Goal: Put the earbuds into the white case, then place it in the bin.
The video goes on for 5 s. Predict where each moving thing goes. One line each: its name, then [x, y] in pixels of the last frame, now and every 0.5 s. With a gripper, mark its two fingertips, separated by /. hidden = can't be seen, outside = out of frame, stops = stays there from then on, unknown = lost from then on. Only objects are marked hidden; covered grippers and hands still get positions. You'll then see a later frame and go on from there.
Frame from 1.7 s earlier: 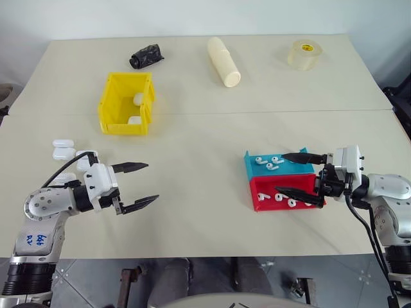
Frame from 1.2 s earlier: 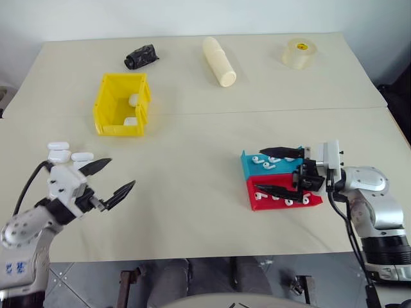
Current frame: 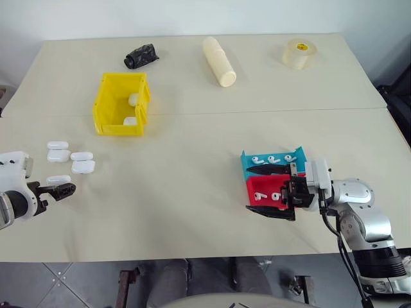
white earbud charging case: [60, 185] [63, 184] [68, 182] [100, 176] [188, 173] [203, 182] [218, 190] [230, 196] [230, 194] [230, 192] [231, 191]
white earbud: [291, 158] [291, 158] [291, 159] [293, 160] [295, 160] [296, 161] [297, 161] [298, 161] [299, 160] [300, 159] [308, 156]
red and blue tray: [281, 180] [281, 180] [281, 180] [283, 181] [285, 182] [286, 182] [286, 182] [287, 182] [288, 181] [288, 179] [291, 173]
left gripper: [69, 186]/[76, 187] [71, 185]/[79, 188] [74, 184]/[85, 188] [96, 179]/[117, 185] [184, 164]/[198, 190] [201, 170]/[212, 199] [218, 176]/[226, 208] [232, 180]/[238, 215] [231, 178]/[239, 213] [230, 177]/[239, 210] [230, 175]/[240, 209]
right gripper: [246, 169]/[245, 207] [243, 170]/[242, 207] [242, 170]/[240, 207] [249, 170]/[246, 207] [290, 175]/[280, 210] [295, 180]/[294, 214] [300, 184]/[307, 219] [303, 189]/[317, 223] [306, 193]/[317, 218] [309, 196]/[317, 213] [310, 200]/[316, 209]

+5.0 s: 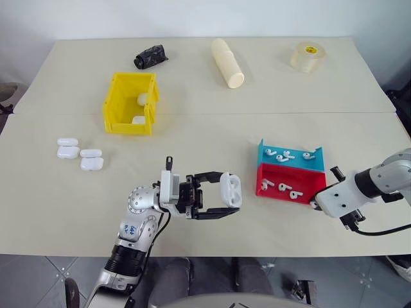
white earbud charging case: [231, 191] [228, 187] [226, 183] [222, 174] [220, 163] [220, 166] [220, 168] [212, 172] [203, 177] [213, 178] [223, 177]
white earbud: [315, 205] [298, 186] [281, 168] [259, 155] [238, 151] [230, 153] [227, 157] [218, 165] [207, 170] [217, 170] [226, 169]
left gripper: [230, 175]/[240, 209] [227, 172]/[237, 205] [225, 169]/[235, 201] [221, 161]/[232, 193] [218, 154]/[230, 185] [218, 155]/[230, 188] [218, 157]/[230, 190] [210, 161]/[222, 192] [201, 166]/[213, 195] [210, 166]/[223, 195] [220, 165]/[233, 195]
right gripper: [310, 200]/[316, 209] [293, 181]/[296, 191] [277, 162]/[277, 174] [256, 148]/[253, 160] [235, 145]/[231, 156] [227, 146]/[223, 158] [227, 142]/[221, 163] [261, 144]/[248, 177] [321, 159]/[303, 190] [333, 148]/[320, 177] [313, 138]/[308, 164]

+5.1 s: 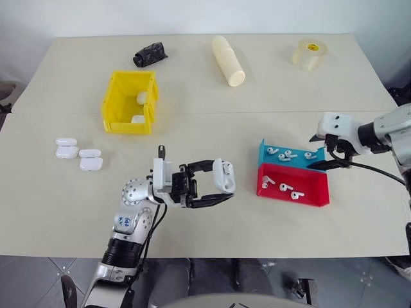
white earbud charging case: [223, 176] [223, 175] [223, 175] [222, 174] [222, 167] [222, 158] [221, 155] [215, 157] [216, 172] [216, 175] [190, 163]
white earbud: [227, 168] [227, 167] [227, 167] [226, 166] [225, 160] [226, 151] [226, 148] [219, 151] hidden hidden hidden
white earbud: [310, 156] [311, 156] [311, 156] [303, 149] [271, 141] [239, 144] [228, 157] [220, 163] hidden hidden hidden
left gripper: [221, 164]/[234, 194] [220, 163]/[234, 193] [220, 163]/[234, 193] [219, 163]/[233, 192] [219, 157]/[232, 186] [220, 149]/[232, 177] [220, 147]/[233, 173] [213, 148]/[223, 174] [214, 162]/[220, 186] [215, 164]/[219, 187] [188, 155]/[197, 175]
right gripper: [309, 141]/[306, 167] [308, 148]/[307, 164] [308, 152]/[308, 161] [300, 145]/[300, 153] [269, 137]/[267, 146] [238, 140]/[234, 150] [231, 152]/[227, 164] [242, 158]/[235, 180] [223, 166]/[221, 176] [226, 174]/[226, 177] [253, 165]/[247, 181]

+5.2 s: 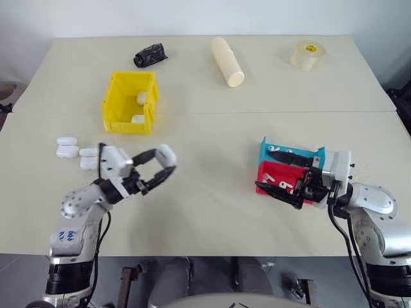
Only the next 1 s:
white earbud charging case: [166, 156] [115, 101] [130, 94]
left gripper: [161, 150]/[176, 166] [107, 103]/[129, 104] [118, 97]/[144, 100]
right gripper: [266, 153]/[254, 182] [266, 142]/[249, 175] [265, 142]/[248, 173]

